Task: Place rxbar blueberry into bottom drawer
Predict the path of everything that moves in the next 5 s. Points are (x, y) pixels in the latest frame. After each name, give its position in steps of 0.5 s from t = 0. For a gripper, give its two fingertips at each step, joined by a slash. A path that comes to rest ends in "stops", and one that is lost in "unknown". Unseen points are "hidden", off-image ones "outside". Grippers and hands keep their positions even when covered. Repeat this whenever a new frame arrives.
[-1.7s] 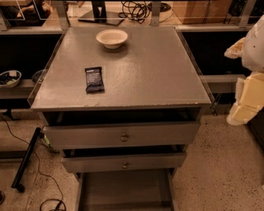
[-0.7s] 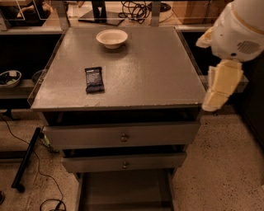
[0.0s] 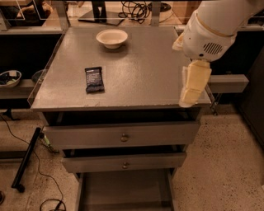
robot gripper with yellow fingers: (185, 105)/(174, 47) (172, 99)/(161, 45) (155, 95)/(144, 45) (141, 91)/(130, 47) (140, 90)/(129, 46) (128, 84)/(116, 44) (121, 85)/(111, 48) (117, 87)/(106, 53) (109, 84)/(98, 50) (105, 86)/(94, 53) (101, 89)/(90, 56)

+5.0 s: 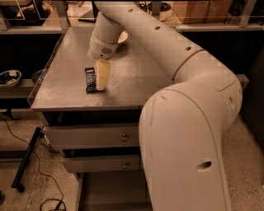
dark blue rxbar packet: (94, 80) (94, 80) (94, 80) (95, 81) (94, 80) (94, 80) (97, 77) (100, 72) (105, 66) (113, 67) (121, 72)
robot gripper with yellow fingers: (101, 89)/(90, 56) (99, 91)/(89, 60) (97, 93)/(88, 64) (95, 93)/(87, 69) (93, 89)/(87, 73) (93, 89)/(87, 73) (96, 86)/(89, 70) (99, 81)/(92, 64) (103, 75)/(96, 56) (110, 77)/(104, 56) (119, 84)/(112, 60)

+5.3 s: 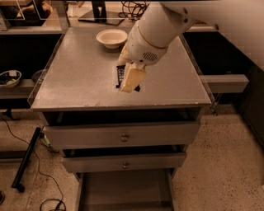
dark blue rxbar packet: (128, 78) (130, 85) (132, 96) (135, 110) (136, 118) (135, 126) (136, 139) (138, 150) (135, 157) (132, 160) (128, 164)
robot gripper with yellow fingers: (125, 90)/(119, 64) (126, 98)/(121, 71) (127, 110)/(122, 81) (130, 124)/(126, 96) (131, 132)/(127, 104) (131, 140)/(127, 112) (131, 152)/(127, 123) (132, 164)/(129, 135) (131, 171)/(126, 142) (126, 173)/(123, 145) (122, 175)/(120, 148)

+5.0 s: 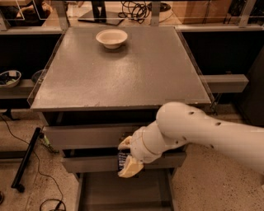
dark blue rxbar packet: (128, 164) (128, 166) (130, 167) (135, 178) (134, 180) (132, 182) (132, 183) (134, 185) (133, 188) (131, 191) (129, 193)
robot gripper with yellow fingers: (122, 175)/(120, 148) (121, 177)/(120, 151) (123, 179)/(122, 153) (129, 189)/(129, 164) (128, 190)/(128, 167) (126, 193)/(127, 171) (126, 194)/(127, 172) (128, 195)/(130, 174) (127, 197)/(129, 177) (125, 200)/(127, 181) (123, 202)/(126, 183)

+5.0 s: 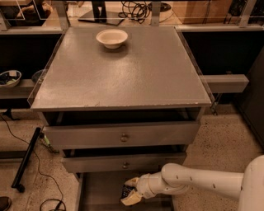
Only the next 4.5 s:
dark blue rxbar packet: (129, 193) (130, 196) (129, 198) (126, 196) (125, 196) (120, 196) (118, 196) (118, 199) (117, 201) (117, 201)
robot gripper with yellow fingers: (123, 202)/(126, 183) (124, 204)/(127, 187) (124, 205)/(127, 189) (121, 204)/(124, 188) (120, 203)/(123, 187) (114, 203)/(118, 188) (113, 202)/(117, 188) (112, 206)/(117, 192) (111, 208)/(116, 194) (111, 208)/(116, 194)

